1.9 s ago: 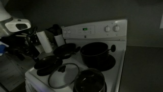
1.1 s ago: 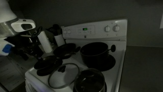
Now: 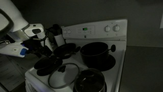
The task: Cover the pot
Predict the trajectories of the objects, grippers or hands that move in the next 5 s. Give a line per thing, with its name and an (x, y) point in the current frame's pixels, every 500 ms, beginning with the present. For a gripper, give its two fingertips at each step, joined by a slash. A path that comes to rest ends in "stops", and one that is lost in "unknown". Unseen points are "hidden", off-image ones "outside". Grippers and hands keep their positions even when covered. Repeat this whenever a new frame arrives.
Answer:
glass lid with black knob: (64, 75) (64, 75) (64, 75) (64, 75) (64, 75) (64, 75) (64, 75) (64, 75) (63, 74) (62, 73) (61, 72)
black robot gripper: (41, 58)/(53, 60) (46, 62)/(58, 63) (52, 65)/(62, 66) (57, 68)/(66, 69) (58, 70)/(67, 71) (58, 71)/(67, 72) (59, 71)/(68, 72) (59, 71)/(68, 71) (59, 70)/(66, 69) (59, 67)/(63, 66) (58, 62)/(61, 62)

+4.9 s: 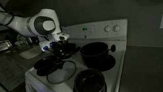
glass lid with black knob: (61, 72) (61, 72) (61, 72) (61, 72) (61, 72) (61, 71) (61, 71) (56, 68) (53, 64) (56, 57) (65, 47)
black robot gripper: (58, 61)/(61, 61) (56, 63)/(61, 63) (55, 65)/(61, 64) (53, 68)/(61, 68) (56, 68)/(64, 69) (59, 68)/(63, 68) (59, 67)/(62, 67) (55, 62)/(57, 62) (53, 57)/(55, 57) (55, 51)/(57, 50) (62, 42)/(65, 41)

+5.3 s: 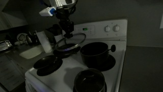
glass lid with black knob: (71, 42) (82, 39) (82, 40) (87, 44) (91, 46) (93, 47) (95, 47) (94, 48) (93, 48) (93, 48) (94, 47)
black robot gripper: (67, 36)/(70, 36) (79, 34)/(82, 33) (80, 34)/(82, 34) (84, 38)/(87, 38) (88, 40)/(91, 40) (91, 41)/(93, 41) (93, 41)/(95, 41) (92, 42)/(95, 42) (91, 42)/(94, 42) (91, 42)/(94, 42) (92, 41)/(95, 41)

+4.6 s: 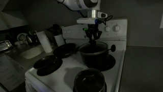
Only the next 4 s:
glass lid with black knob: (93, 48) (94, 47) (95, 46) (95, 46) (96, 46) (97, 47) (99, 49) stops
large black two-handled pot: (95, 54) (96, 53) (96, 52) (96, 52) (96, 52) (97, 53) (99, 55) stops
black robot gripper: (91, 42)/(94, 42) (92, 41)/(95, 41) (93, 40)/(96, 40) (93, 41)/(96, 41) (94, 41)/(96, 41) (95, 42)/(97, 42) (97, 43)/(99, 43) (96, 43)/(99, 44) (90, 41)/(97, 42)

